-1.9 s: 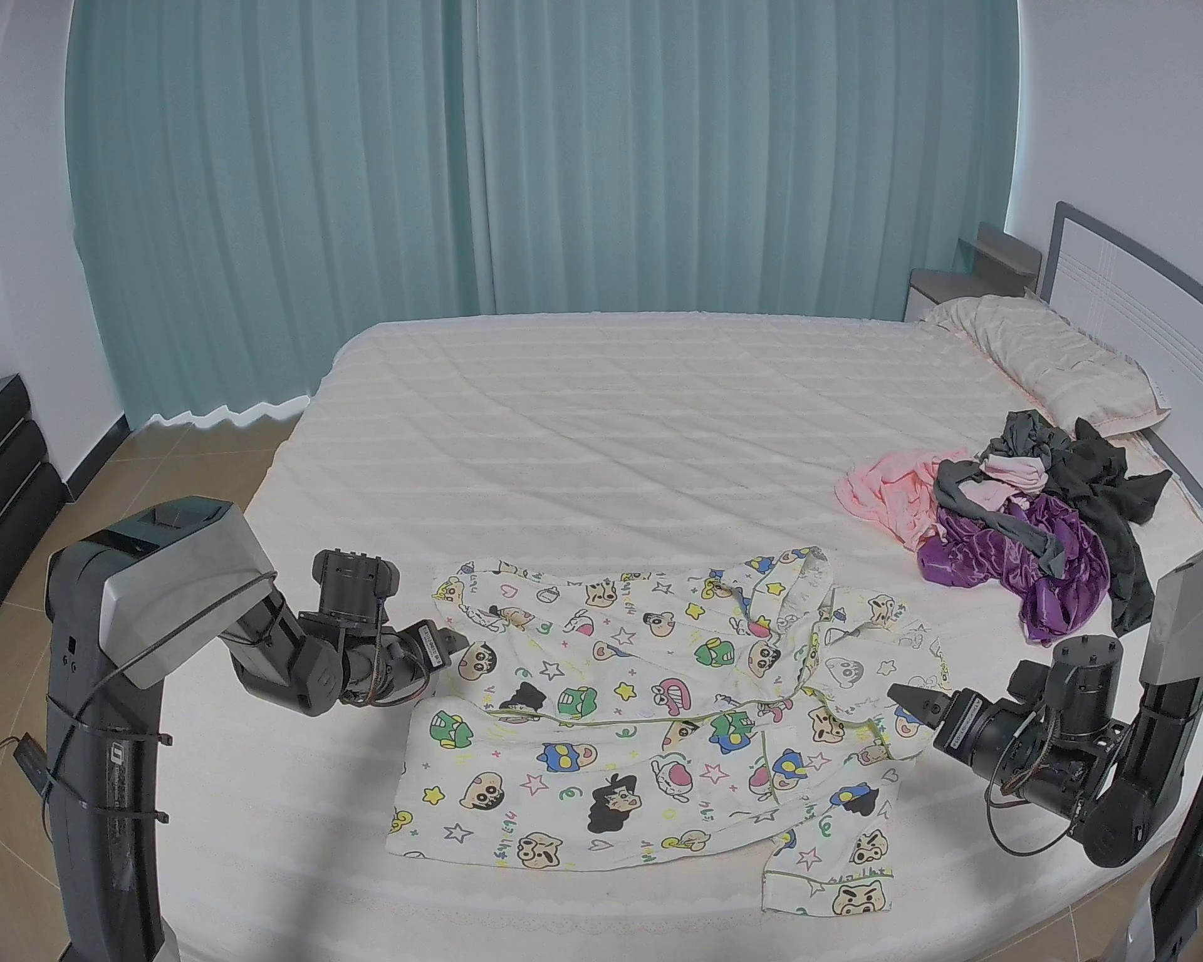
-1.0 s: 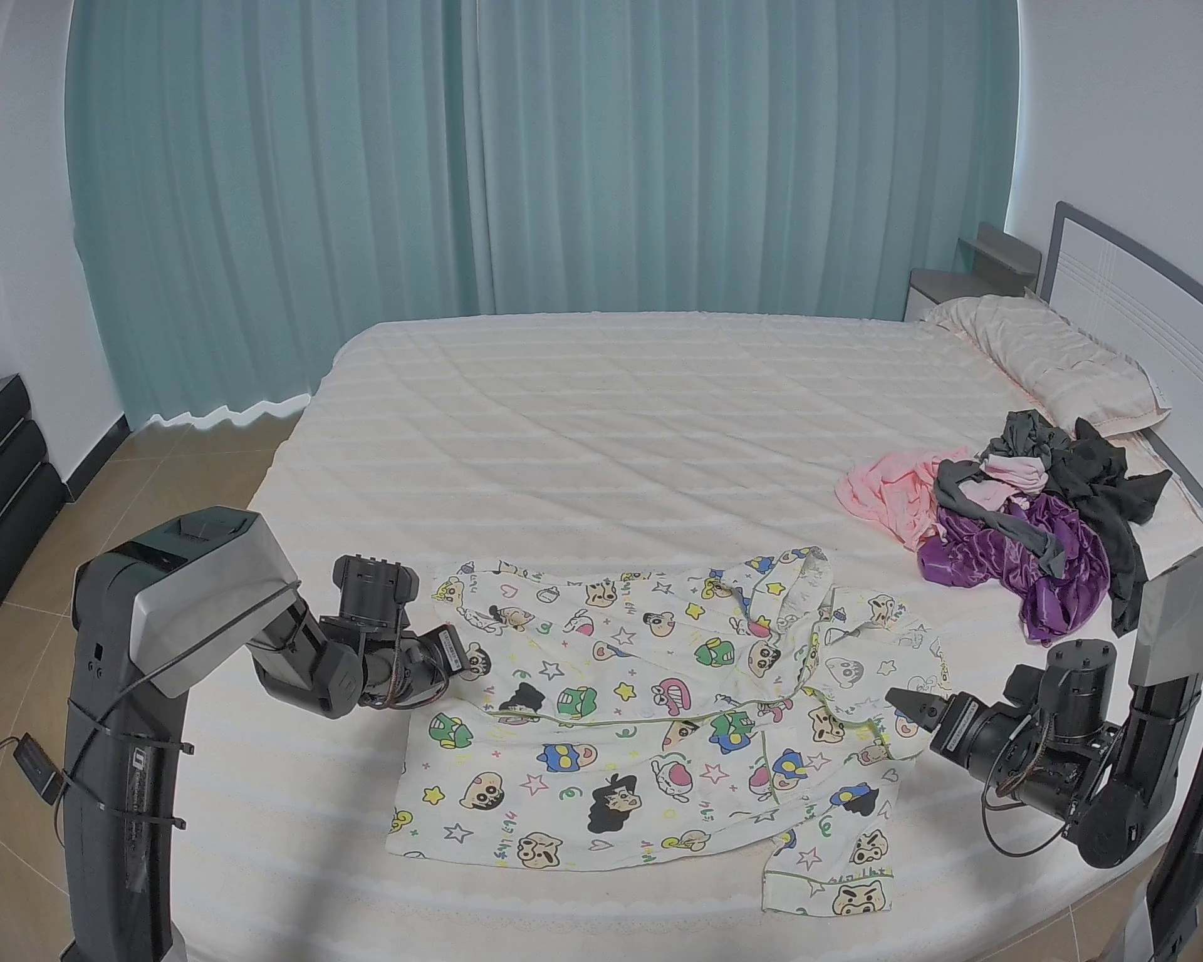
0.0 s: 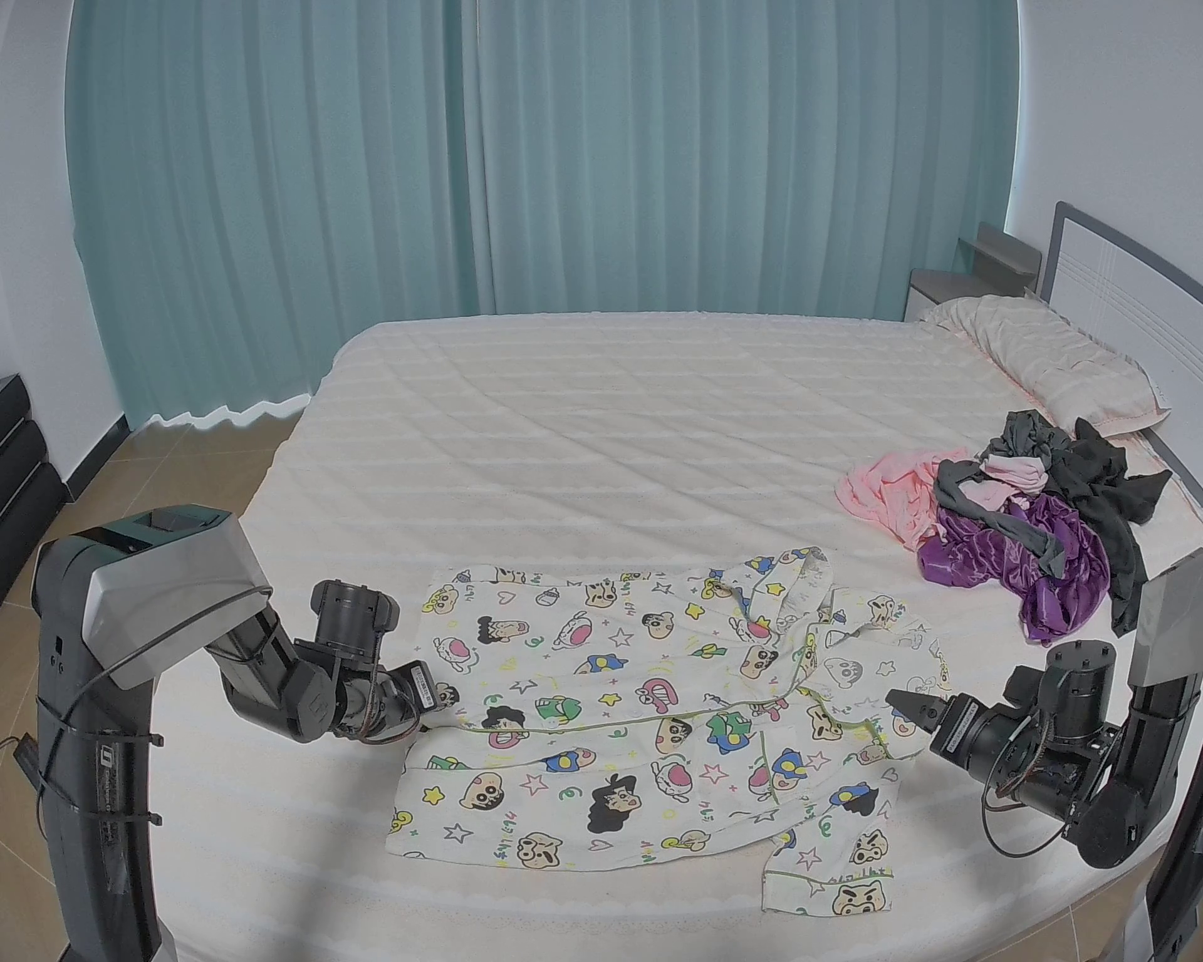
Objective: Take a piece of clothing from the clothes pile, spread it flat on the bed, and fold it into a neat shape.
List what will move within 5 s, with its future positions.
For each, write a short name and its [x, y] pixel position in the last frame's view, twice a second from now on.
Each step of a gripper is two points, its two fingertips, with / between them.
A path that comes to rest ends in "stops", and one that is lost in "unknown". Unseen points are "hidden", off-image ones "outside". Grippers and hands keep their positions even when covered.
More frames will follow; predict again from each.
robot's left gripper: [413, 703]/[422, 699] [367, 694]/[433, 656] [369, 692]/[420, 629] [393, 714]/[430, 640] [397, 733]/[434, 659] stops
robot's right gripper: [892, 696]/[944, 729] [890, 686]/[942, 720] [832, 579]/[884, 625] [764, 550]/[819, 596] [770, 576]/[823, 620] [765, 574]/[818, 617] [769, 573]/[822, 616] [765, 549]/[816, 593] [765, 478]/[813, 525] [795, 519]/[843, 564] [831, 534]/[886, 568]

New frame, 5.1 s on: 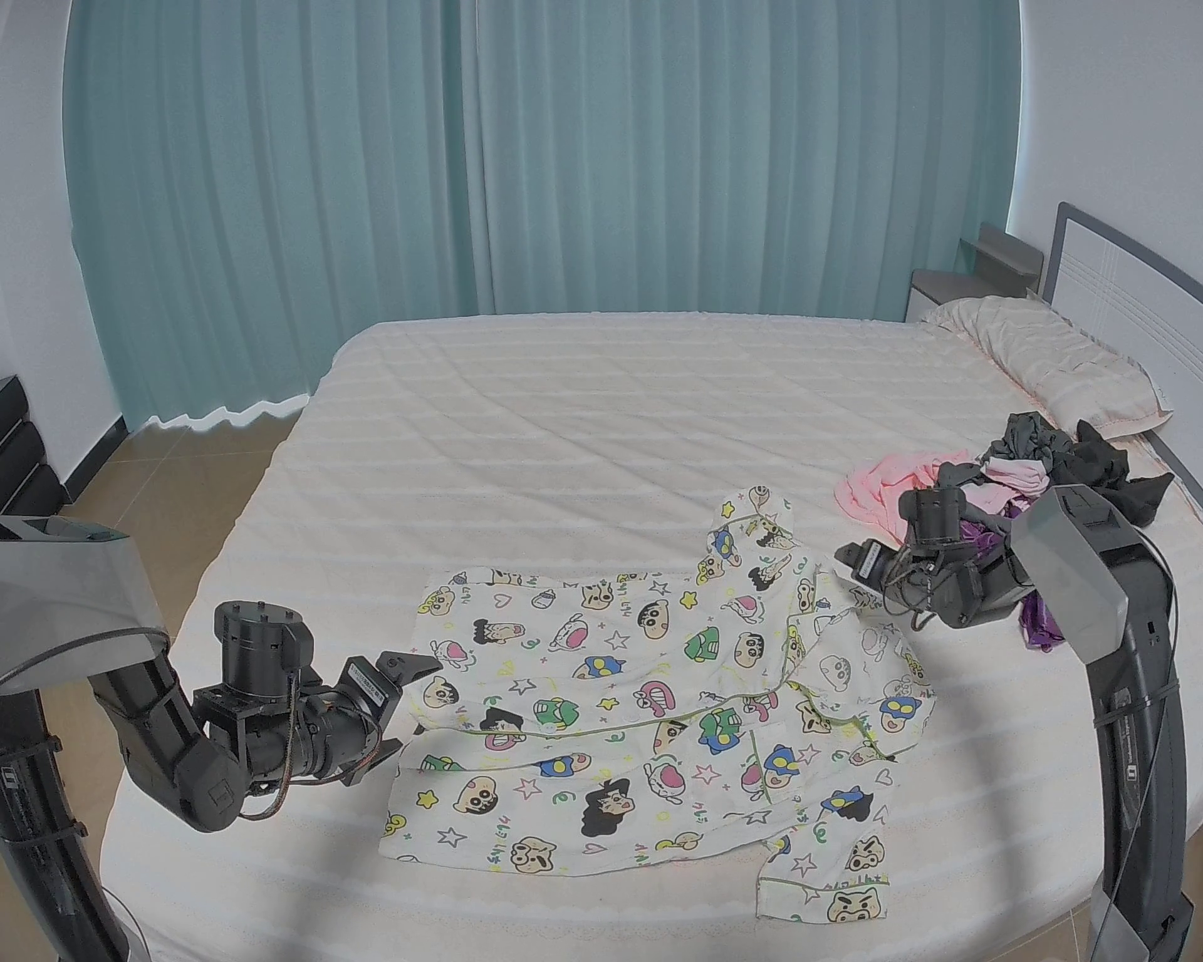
white cartoon-print pajama shirt: [664, 716] [664, 716] [664, 716] [670, 716] [676, 716] [678, 714] [677, 708] [678, 686] [678, 665] [683, 653] [691, 656]
robot's left gripper: [399, 740]/[438, 666] [400, 739]/[438, 665] [400, 739]/[438, 665] [400, 739]/[438, 665] [400, 740]/[438, 666] [400, 741]/[438, 668] [409, 764]/[452, 693] [411, 778]/[460, 712] [411, 777]/[460, 711] [410, 780]/[463, 718] [406, 805]/[475, 758]
robot's right gripper: [840, 556]/[895, 586] [880, 619]/[933, 636] [869, 638]/[916, 649] [916, 653]/[919, 654] [949, 663]/[951, 664] [939, 648]/[984, 665] [934, 688]/[990, 707] [858, 767]/[923, 769] [829, 809]/[867, 806] [872, 818]/[876, 818] [929, 834]/[932, 834]

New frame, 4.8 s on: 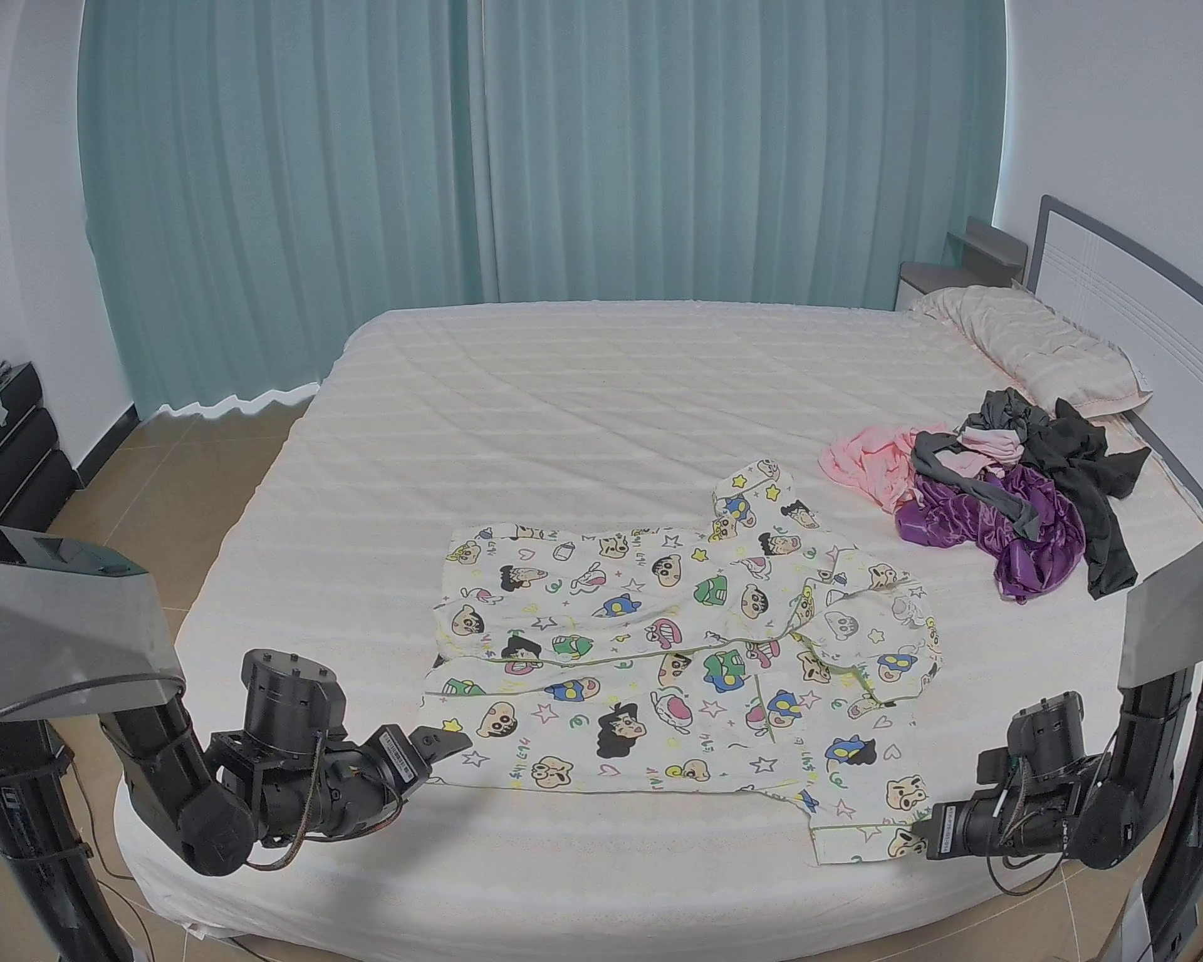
white cartoon-print pajama shirt: [690, 656] [692, 657] [694, 658] [696, 662] [699, 672] [701, 682] stops
robot's left gripper: [405, 795]/[467, 742] [411, 817]/[489, 777] [418, 802]/[499, 766] [428, 793]/[499, 762] [448, 783]/[451, 782] [405, 826]/[408, 825] [409, 793]/[445, 780] [398, 773]/[479, 758] [430, 781]/[447, 780] [407, 812]/[411, 812] [386, 830]/[390, 830]
robot's right gripper: [914, 827]/[918, 827] [935, 835]/[938, 835] [936, 833]/[940, 832] [934, 834]/[937, 833] [937, 848]/[941, 847] [947, 877]/[951, 876] [948, 869]/[951, 868] [943, 862]/[946, 861] [942, 863]/[946, 862] [944, 865]/[948, 863] [950, 883]/[954, 881]

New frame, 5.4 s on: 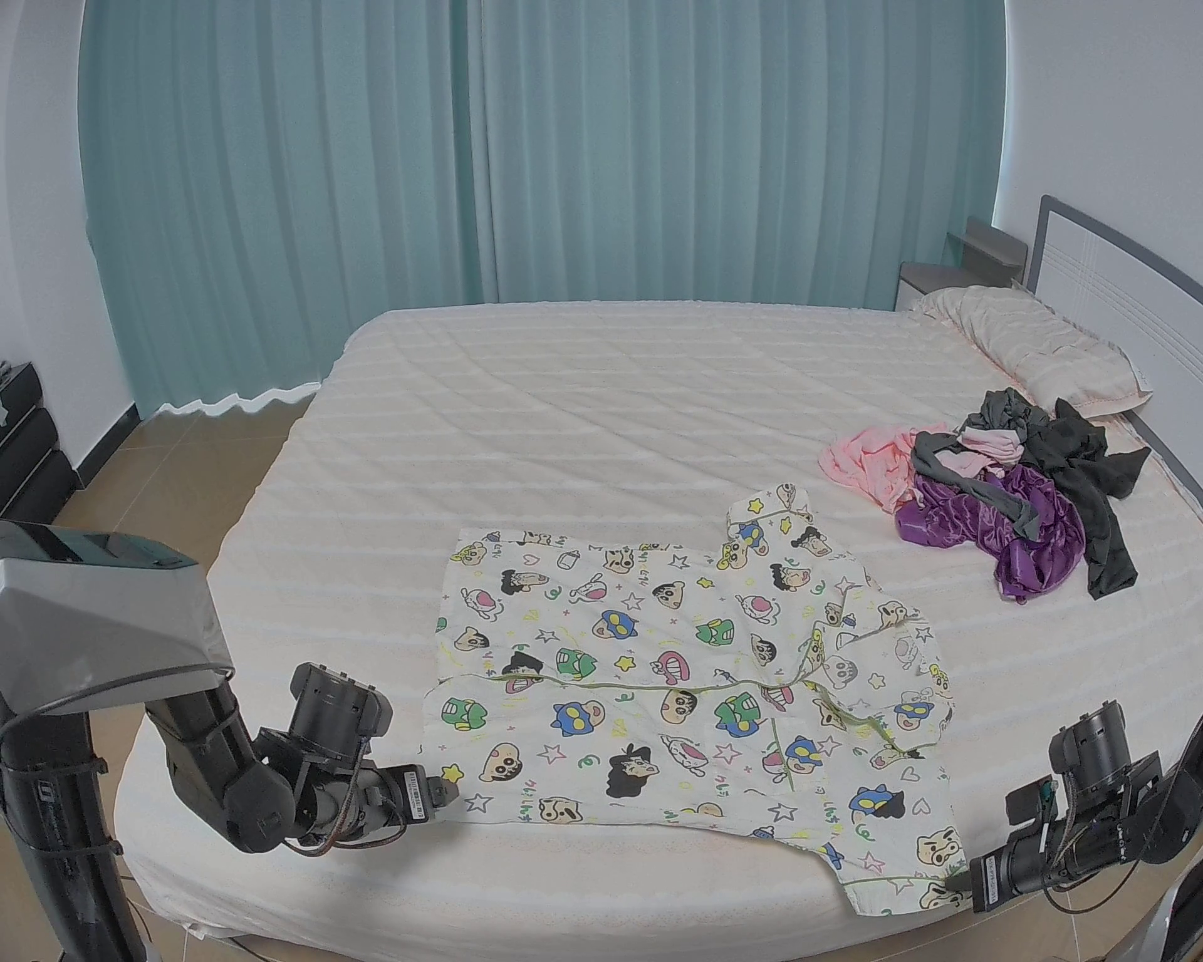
white cartoon-print pajama shirt: [697, 690] [697, 691] [697, 695] [696, 703] [694, 706] [692, 713] [692, 741] [692, 758] stops
robot's left gripper: [373, 800]/[451, 791] [404, 809]/[491, 806] [437, 820]/[441, 820] [407, 853]/[411, 853] [405, 853]/[409, 853] [425, 802]/[429, 800] [432, 792]/[435, 789] [439, 777]/[442, 775] [410, 810]/[474, 759] stops
robot's right gripper: [949, 882]/[953, 880] [948, 882]/[952, 880] [949, 884]/[953, 882] [945, 912]/[948, 910] [916, 922]/[979, 889] [906, 770]/[974, 763] [847, 615]/[913, 631] [821, 567]/[878, 598] [812, 550]/[868, 581] [801, 560]/[856, 590] [834, 568]/[837, 570]

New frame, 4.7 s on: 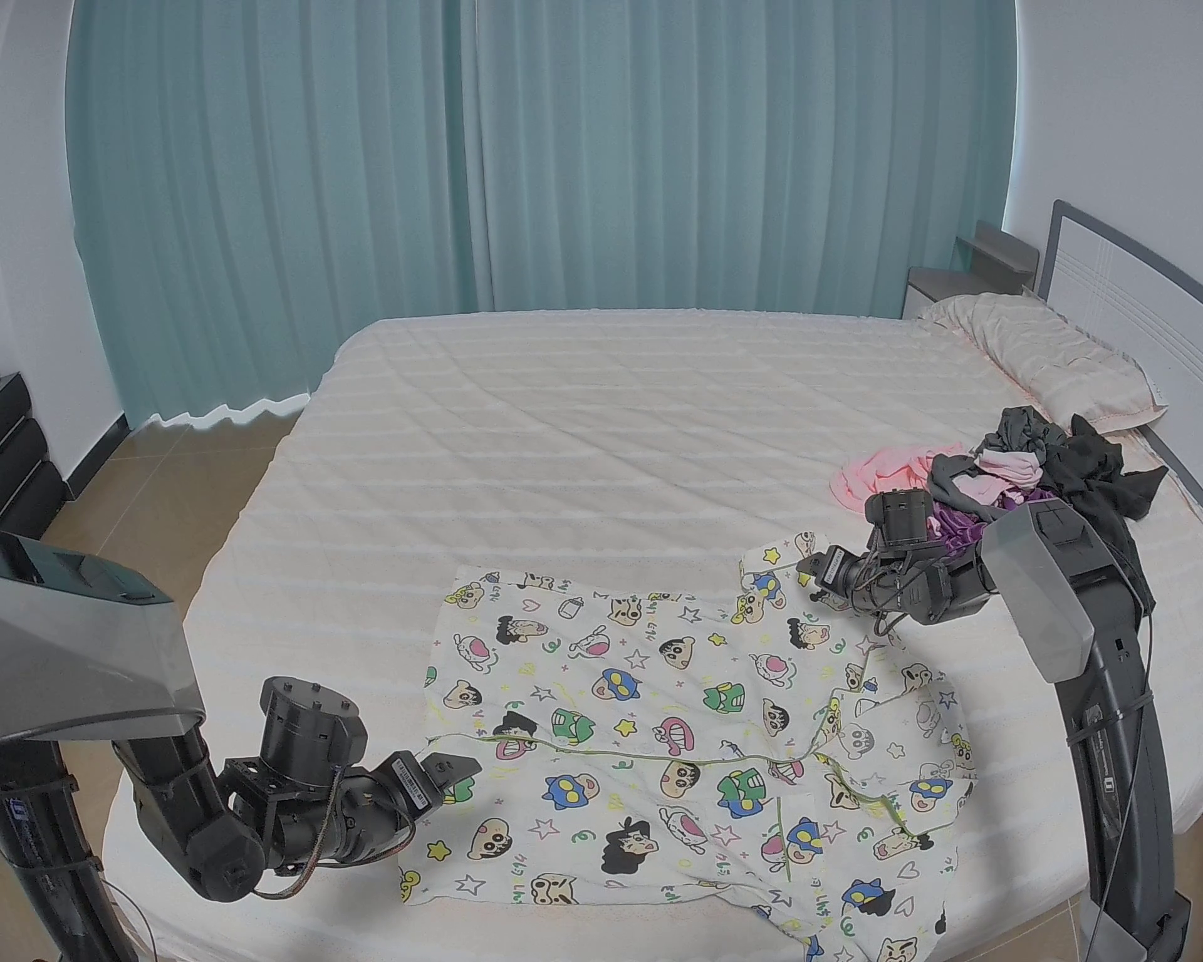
white cartoon-print pajama shirt: [692, 759] [692, 759] [692, 759] [692, 760] [692, 760] [692, 759] [692, 757] [691, 725] [689, 684] stops
robot's left gripper: [409, 818]/[475, 767] [409, 818]/[475, 767] [410, 817]/[476, 766] [410, 818]/[475, 767] [410, 818]/[475, 767] [410, 818]/[476, 767] [410, 821]/[474, 768] [407, 837]/[474, 789] [397, 828]/[473, 789] [432, 803]/[512, 767] [451, 785]/[464, 779]
robot's right gripper: [802, 568]/[849, 594] [849, 562]/[851, 563] [815, 554]/[862, 587] [821, 602]/[836, 612] [845, 570]/[849, 573] [864, 527]/[867, 529] [860, 550]/[906, 581] [887, 622]/[945, 653] [927, 711]/[984, 737] [922, 709]/[972, 744] [919, 716]/[971, 749]

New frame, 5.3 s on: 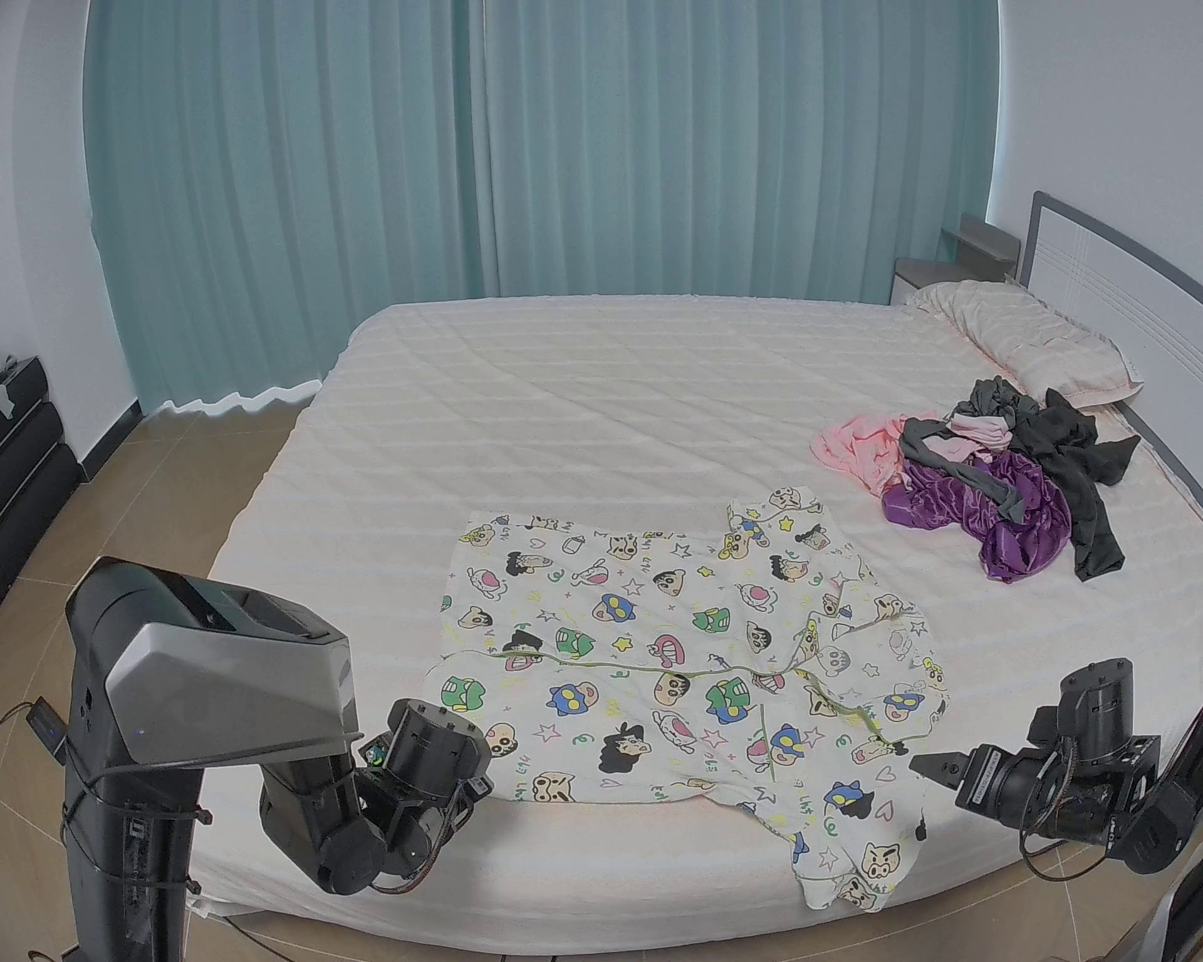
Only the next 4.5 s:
robot's left gripper: [447, 773]/[450, 771] [410, 748]/[412, 746] [399, 750]/[401, 748] [402, 753]/[405, 751] stops
robot's right gripper: [915, 762]/[977, 789] [914, 776]/[981, 798] [880, 762]/[950, 769] [866, 782]/[933, 788] [901, 743]/[904, 743] [898, 681]/[911, 684] [925, 678]/[982, 698] [917, 761]/[976, 765] [865, 817]/[929, 807] [886, 822]/[897, 821]

